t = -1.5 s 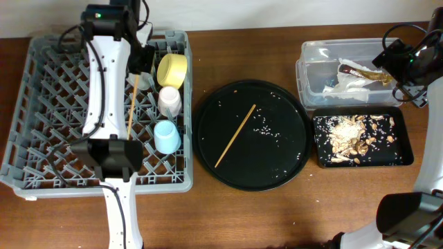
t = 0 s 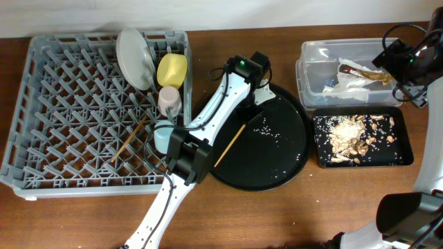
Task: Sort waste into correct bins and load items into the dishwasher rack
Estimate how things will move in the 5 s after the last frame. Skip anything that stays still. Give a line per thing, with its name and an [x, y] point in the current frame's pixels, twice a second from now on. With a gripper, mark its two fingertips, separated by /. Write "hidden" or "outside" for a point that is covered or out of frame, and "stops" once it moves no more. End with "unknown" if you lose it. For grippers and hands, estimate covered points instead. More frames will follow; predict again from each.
wooden chopstick: [235, 136] [206, 106] [171, 110] [144, 122] [147, 123] stops
robot's left gripper: [248, 120]/[252, 124] [243, 95]/[243, 95] [149, 80]/[149, 80] [139, 86]/[153, 90] [129, 89]/[152, 91] [131, 83]/[167, 86] [132, 83]/[168, 86] [132, 83]/[168, 86] [132, 83]/[168, 86] [132, 83]/[168, 86] [122, 55]/[159, 60]
robot's right gripper: [380, 63]/[408, 90] [380, 63]/[408, 90] [380, 63]/[408, 90] [380, 63]/[408, 90] [380, 63]/[408, 90] [380, 63]/[408, 90] [342, 38]/[386, 46] [327, 108]/[367, 111] [313, 147]/[347, 147] [308, 150]/[343, 149] [308, 150]/[343, 149]

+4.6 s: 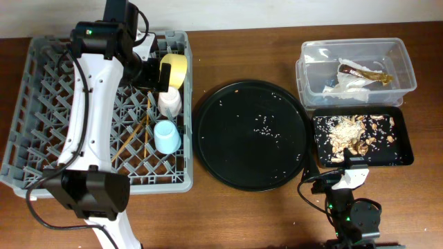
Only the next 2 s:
robot's left gripper: [132, 83]/[168, 86] [103, 51]/[143, 55] [92, 148]/[132, 145] [103, 160]/[142, 159] [103, 160]/[142, 159]

